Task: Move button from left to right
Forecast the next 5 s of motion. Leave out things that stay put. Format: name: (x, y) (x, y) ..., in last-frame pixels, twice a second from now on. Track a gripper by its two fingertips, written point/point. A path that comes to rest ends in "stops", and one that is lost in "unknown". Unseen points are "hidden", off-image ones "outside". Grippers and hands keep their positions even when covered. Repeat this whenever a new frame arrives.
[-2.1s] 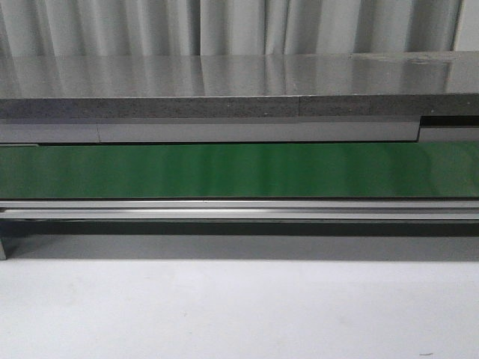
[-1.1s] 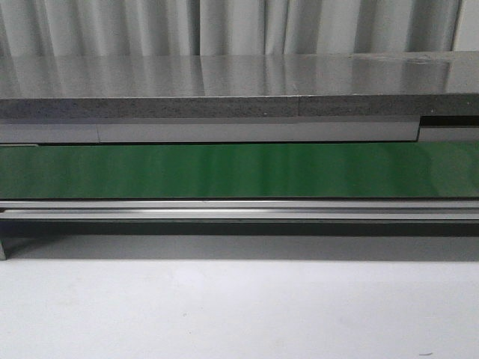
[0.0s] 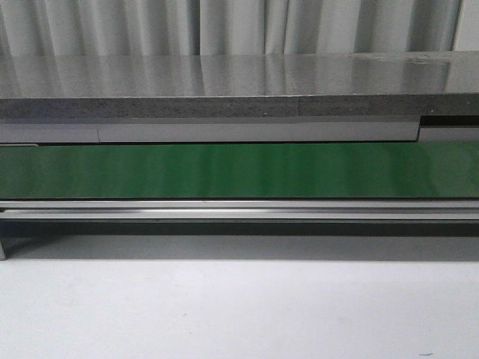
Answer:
black push button with yellow cap: hidden hidden hidden hidden hidden hidden hidden hidden hidden (3, 154) (13, 158)

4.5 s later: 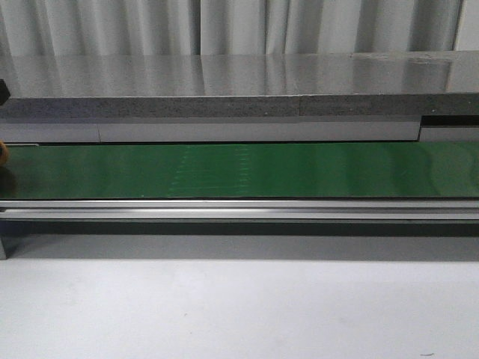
black push button with yellow cap: (3, 154) (13, 158) (30, 165) (54, 165) (87, 165) (122, 165) (159, 165) (194, 165) (226, 165) (263, 165) (302, 165)

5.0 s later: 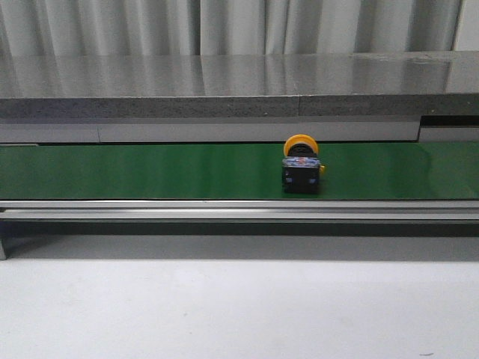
black push button with yellow cap: (302, 165) (341, 165) (379, 164) (414, 164) (433, 161) (436, 154) hidden hidden hidden hidden hidden
robot's right gripper: outside outside (416, 111)/(478, 115) (382, 150)/(434, 148) (401, 173)/(439, 171) (416, 132)/(453, 127) outside outside outside outside outside

